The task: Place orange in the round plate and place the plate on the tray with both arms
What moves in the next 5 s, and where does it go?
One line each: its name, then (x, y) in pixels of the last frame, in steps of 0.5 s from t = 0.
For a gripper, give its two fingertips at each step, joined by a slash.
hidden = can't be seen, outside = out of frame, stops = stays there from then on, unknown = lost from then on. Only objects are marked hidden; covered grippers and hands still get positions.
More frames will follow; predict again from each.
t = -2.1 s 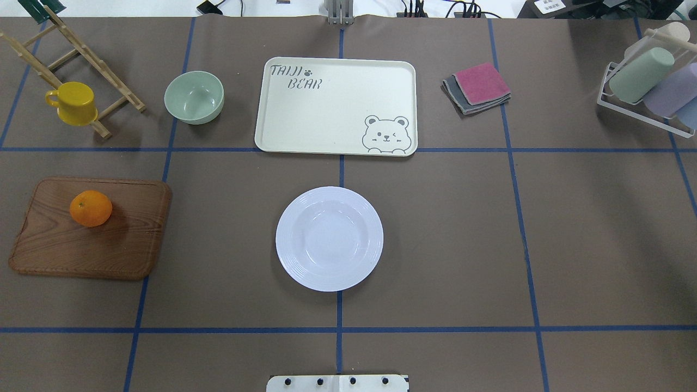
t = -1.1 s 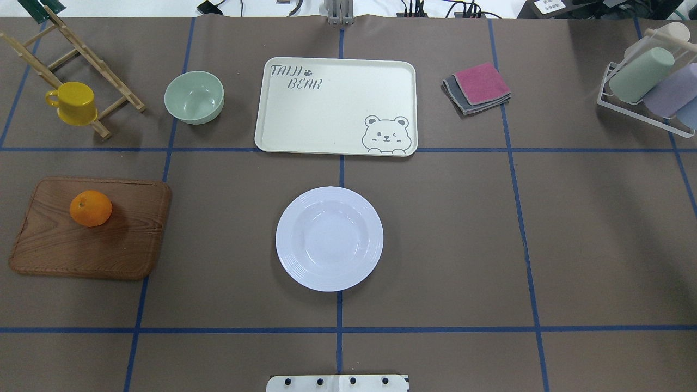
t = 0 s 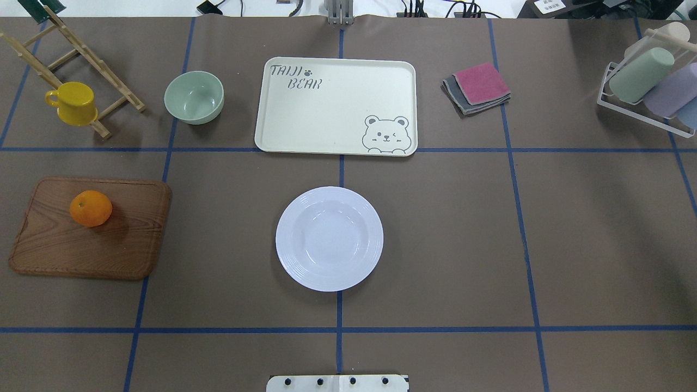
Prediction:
robot's left gripper: outside outside outside outside outside outside outside outside/(18, 144) (60, 170)/(94, 185) (56, 192)/(92, 208) (58, 201)/(93, 217)
robot's right gripper: outside outside outside outside outside outside outside outside outside (691, 145)/outside (672, 129)/outside

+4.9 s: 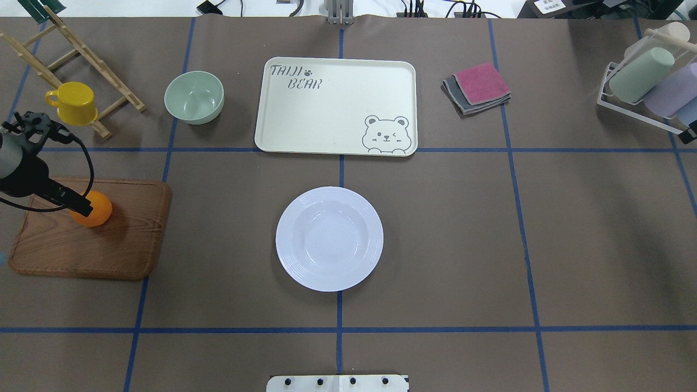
orange: (90, 208) (90, 208) (90, 208) (90, 208) (91, 208) (95, 206) (120, 200) (209, 199) (278, 213) (324, 229) (334, 232)
robot's left gripper: (58, 200)/(93, 215) (61, 204)/(95, 220) (62, 206)/(97, 222) (65, 210)/(100, 226) (70, 210)/(104, 226) (80, 207)/(113, 222) (109, 200)/(134, 211) (199, 193)/(228, 197) (286, 221)/(320, 225) (319, 230)/(351, 234) (322, 237)/(353, 241)
robot's right gripper: (677, 133)/outside (663, 126)/outside (648, 112)/(688, 109) (645, 108)/(685, 107) stops

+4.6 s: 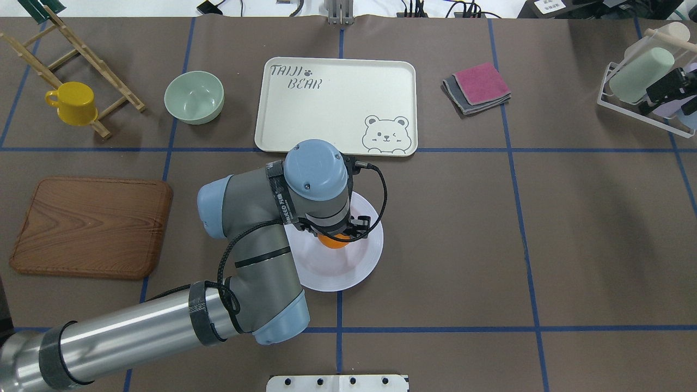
robot's left gripper: (321, 232)/(353, 237) (321, 237)/(353, 241) (310, 227)/(351, 233) (230, 205)/(271, 214) (180, 173)/(222, 183) (163, 155)/(205, 166) (131, 134)/(172, 148) (89, 115)/(128, 131) (81, 112)/(120, 128) stops
robot's right gripper: (643, 112)/(683, 111) (642, 112)/(682, 111) (637, 112)/(676, 111) (571, 143)/(606, 135) (466, 193)/(504, 192) (408, 206)/(444, 221) (377, 226)/(402, 249) (376, 241)/(397, 263) (380, 241)/(399, 261) (367, 235)/(386, 255) (365, 231)/(382, 249)

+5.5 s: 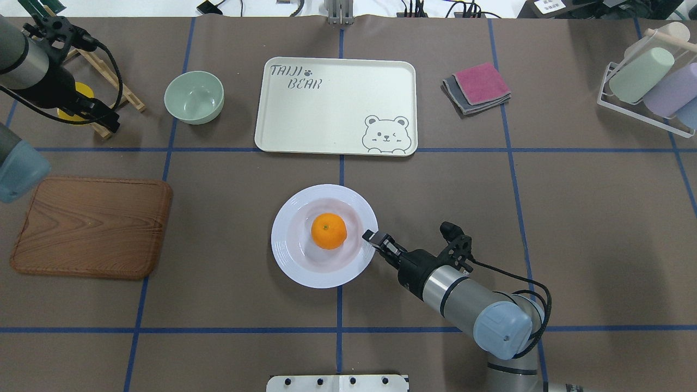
orange: (329, 230) (315, 203) (318, 144) (329, 93) (333, 77) (331, 88) (329, 96) (330, 105) (334, 107) (340, 107) (345, 107)
white round plate: (325, 235) (321, 218) (326, 157) (335, 104) (336, 88) (335, 99) (334, 108) (335, 114) stops
robot's left gripper: (80, 115)/(119, 130) (81, 115)/(120, 130) (81, 114)/(120, 130) (80, 114)/(119, 130) (80, 114)/(119, 130) (81, 115)/(119, 130) (81, 116)/(120, 131) (83, 114)/(122, 129) (83, 113)/(122, 129) (60, 102)/(94, 126) (7, 103)/(38, 130)
robot's right gripper: (367, 235)/(369, 237) (364, 218)/(365, 220) (371, 162)/(372, 163) (376, 108)/(376, 110) (370, 102)/(371, 103) (369, 115)/(370, 117) (368, 117)/(369, 119) (380, 120)/(387, 145) (429, 164)/(451, 182) (545, 156)/(575, 154) (646, 149)/(679, 129)

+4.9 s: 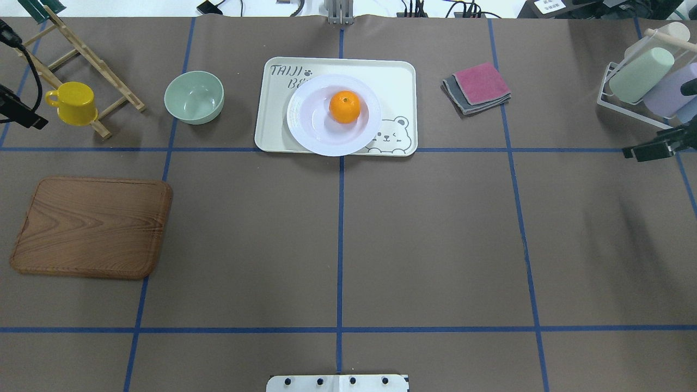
robot's left gripper: (15, 101)/(47, 127) outside/(14, 136) outside outside outside outside outside outside outside outside outside
robot's right gripper: (627, 151)/(660, 135) outside outside outside outside outside outside (695, 143)/outside (689, 138)/outside stops

